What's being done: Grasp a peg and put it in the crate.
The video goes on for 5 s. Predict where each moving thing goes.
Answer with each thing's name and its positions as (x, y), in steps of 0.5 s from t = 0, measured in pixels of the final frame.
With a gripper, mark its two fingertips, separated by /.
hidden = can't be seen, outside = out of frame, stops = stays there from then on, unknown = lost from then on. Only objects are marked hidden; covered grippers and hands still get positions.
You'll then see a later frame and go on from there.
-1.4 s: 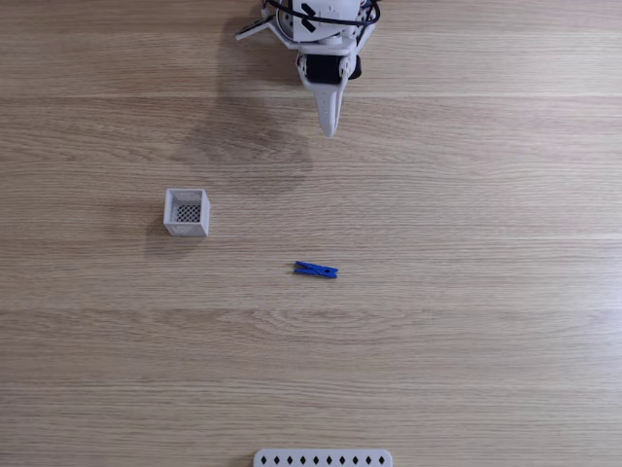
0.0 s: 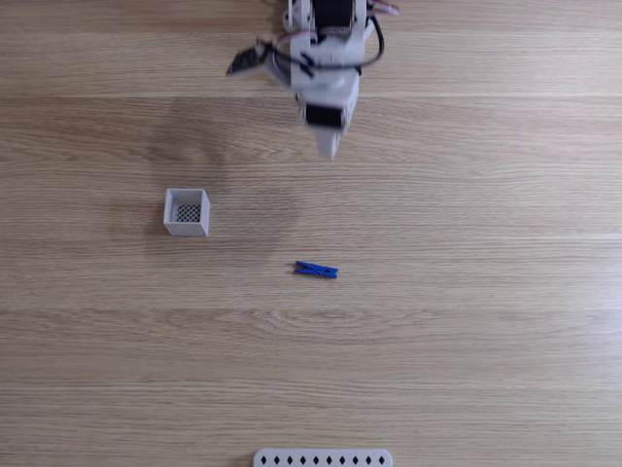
blue clothes peg: (316, 270) (316, 270) (316, 270) (316, 270) (317, 269) (319, 268) (275, 236) (231, 205) (188, 196) (174, 204) (179, 209)
gripper: (334, 162)/(334, 162) (317, 245)/(317, 245) (310, 254)/(302, 271) (320, 254)/(312, 272) (320, 254)/(318, 260) (321, 254)/(319, 258) (321, 239)/(324, 242) (250, 196)/(254, 198) (188, 191)/(193, 194) (178, 197)/(184, 200) (188, 200)/(189, 201)

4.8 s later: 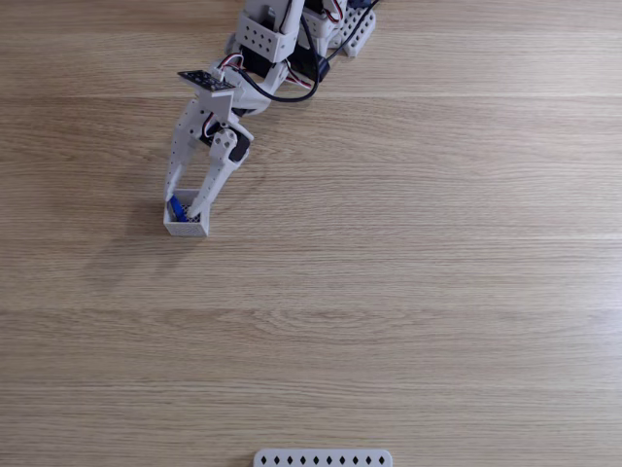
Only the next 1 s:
gripper: (178, 198)/(192, 206) (254, 195)/(254, 195) (325, 150)/(325, 150)

